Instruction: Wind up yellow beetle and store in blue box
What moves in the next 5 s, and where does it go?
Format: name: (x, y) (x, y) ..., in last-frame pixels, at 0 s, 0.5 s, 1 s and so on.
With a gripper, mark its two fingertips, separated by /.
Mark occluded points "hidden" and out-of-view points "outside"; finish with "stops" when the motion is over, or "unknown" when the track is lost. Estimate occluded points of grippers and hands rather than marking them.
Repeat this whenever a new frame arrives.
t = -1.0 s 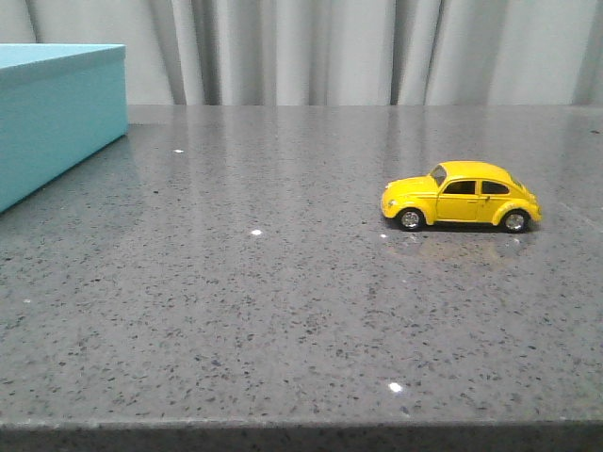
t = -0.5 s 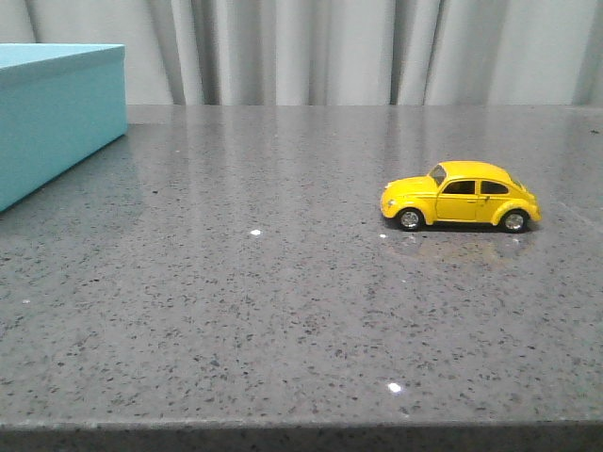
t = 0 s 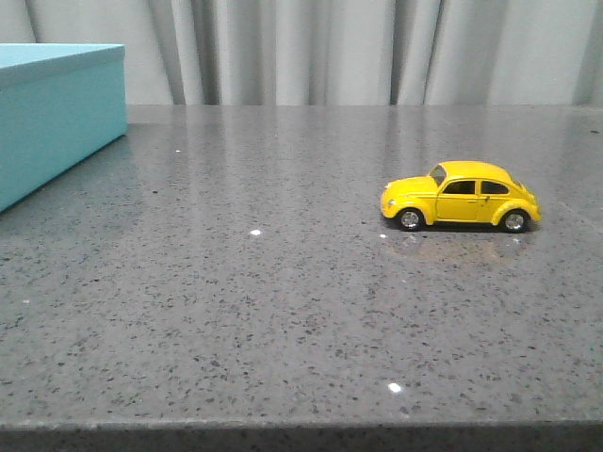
yellow toy beetle car: (461, 197) (461, 197) (461, 197) (461, 197) (461, 197) (461, 197) (461, 197) (457, 197) (451, 197) (451, 197) (518, 197)
right gripper: outside outside outside outside outside outside (449, 122)/(532, 131) (442, 142)/(525, 151) (431, 175)/(512, 184) (431, 175)/(513, 185) (499, 179)/(577, 185)

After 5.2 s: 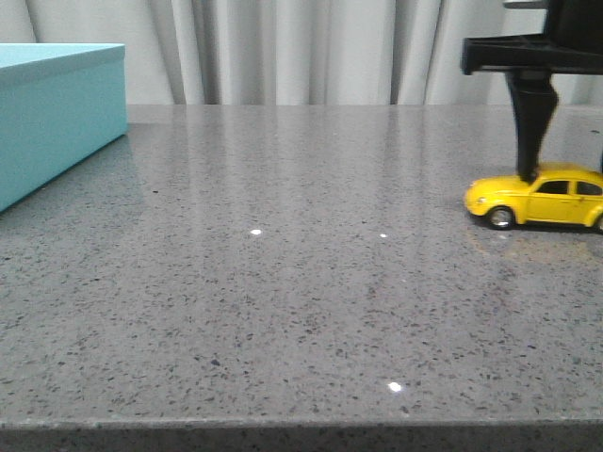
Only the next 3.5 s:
yellow toy beetle car: (545, 197) (548, 196) (340, 186) (145, 177) (107, 175) stops
right gripper: (527, 181)/(601, 186) (541, 116)/(601, 122) (556, 26)/(601, 32) outside outside outside outside outside
left gripper: outside outside outside outside outside outside (58, 42)/(79, 21) (126, 147)/(144, 106)

